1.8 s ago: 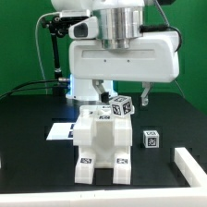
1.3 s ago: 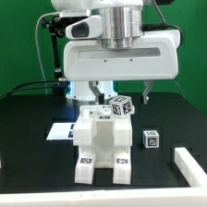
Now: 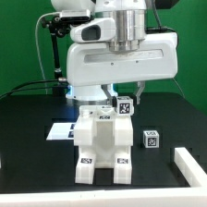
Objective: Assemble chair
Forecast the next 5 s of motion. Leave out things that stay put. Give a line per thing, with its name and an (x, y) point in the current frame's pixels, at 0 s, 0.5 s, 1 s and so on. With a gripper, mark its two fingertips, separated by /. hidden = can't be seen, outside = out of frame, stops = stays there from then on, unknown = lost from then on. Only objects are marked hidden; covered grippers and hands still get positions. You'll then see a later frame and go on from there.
white chair assembly: (104, 140) (104, 140) (104, 140) (104, 141) (104, 141) (104, 141) (109, 141) stops
gripper: (116, 106)/(131, 105) (115, 106)/(130, 106) (116, 106)/(131, 108) (105, 107)/(139, 106) (106, 110)/(140, 106) (114, 110)/(137, 106) (119, 109)/(134, 108) (119, 109)/(134, 109) (120, 109)/(132, 110) (117, 108)/(138, 111) (111, 110)/(145, 108)

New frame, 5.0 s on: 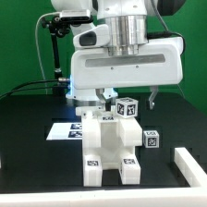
white cube nut with tags: (126, 107) (126, 107) (127, 107) (128, 107) (128, 108) (129, 108) (129, 108) stops
white chair assembly: (109, 141) (109, 141) (111, 141) (112, 141) (112, 141) (112, 141) (113, 141) (113, 141) (113, 141) stops
gripper: (111, 110)/(145, 108) (114, 110)/(144, 106) (122, 109)/(137, 108) (122, 109)/(137, 109) (122, 109)/(136, 110) (123, 109)/(135, 110) (113, 110)/(148, 109) (114, 110)/(147, 107) (118, 111)/(145, 109) (125, 110)/(140, 110) (126, 110)/(139, 111)

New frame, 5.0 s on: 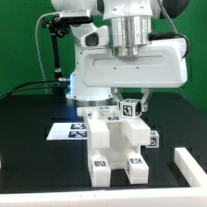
white cube nut with tags: (130, 109) (131, 109) (131, 109) (131, 109) (131, 109) (135, 109) (133, 109) (133, 109) (135, 110) stops
gripper: (126, 110)/(139, 111) (129, 110)/(139, 112) (115, 110)/(147, 111) (112, 112)/(146, 109) (120, 111)/(148, 108) (127, 110)/(142, 109) (128, 110)/(142, 110) (129, 109)/(140, 111) (131, 109)/(140, 111) (122, 110)/(153, 110) (122, 111)/(157, 108)

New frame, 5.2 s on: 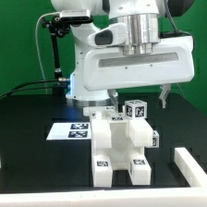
white cube nut with tags: (136, 110) (137, 110) (139, 110) (139, 110) (138, 110) (135, 111) (129, 112) (131, 111) (135, 110) stops
white chair assembly: (118, 142) (120, 142) (122, 142) (122, 142) (119, 141) (116, 142) (111, 143) (111, 140) (112, 138) stops
gripper: (123, 112)/(156, 109) (132, 112)/(146, 110) (133, 112)/(148, 112) (134, 111)/(147, 112) (136, 112)/(144, 113) (134, 112)/(141, 113) (126, 114)/(133, 116) (122, 114)/(134, 116) (119, 114)/(137, 117) (115, 109)/(136, 110) (99, 106)/(122, 106)

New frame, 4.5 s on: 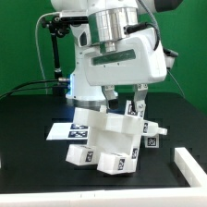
white cube nut with tags: (135, 110) (135, 110) (135, 110) (130, 112) (126, 114) (126, 114) (126, 114) (126, 114) (126, 114) (127, 114) (130, 114)
white chair assembly: (112, 138) (112, 138) (112, 138) (110, 141) (109, 143) (109, 143) (109, 143) (109, 143) (109, 143) (110, 144) (115, 144)
gripper: (115, 109)/(136, 110) (99, 106)/(122, 106) (94, 108)/(118, 108) (84, 118)/(112, 119) (80, 121)/(109, 122) (101, 108)/(134, 107) (97, 105)/(131, 104) (115, 107)/(149, 108) (116, 113)/(144, 113) (124, 112)/(137, 114) (127, 112)/(135, 115)

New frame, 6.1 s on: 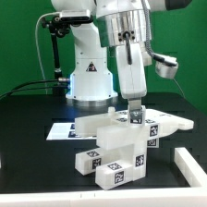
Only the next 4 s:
gripper: (135, 112)/(137, 117) (125, 111)/(148, 116) (117, 115)/(153, 116) (119, 120)/(148, 120) (127, 119)/(140, 121) (128, 119)/(139, 121) (130, 118)/(139, 122) (127, 110)/(147, 117) (132, 81)/(153, 84)

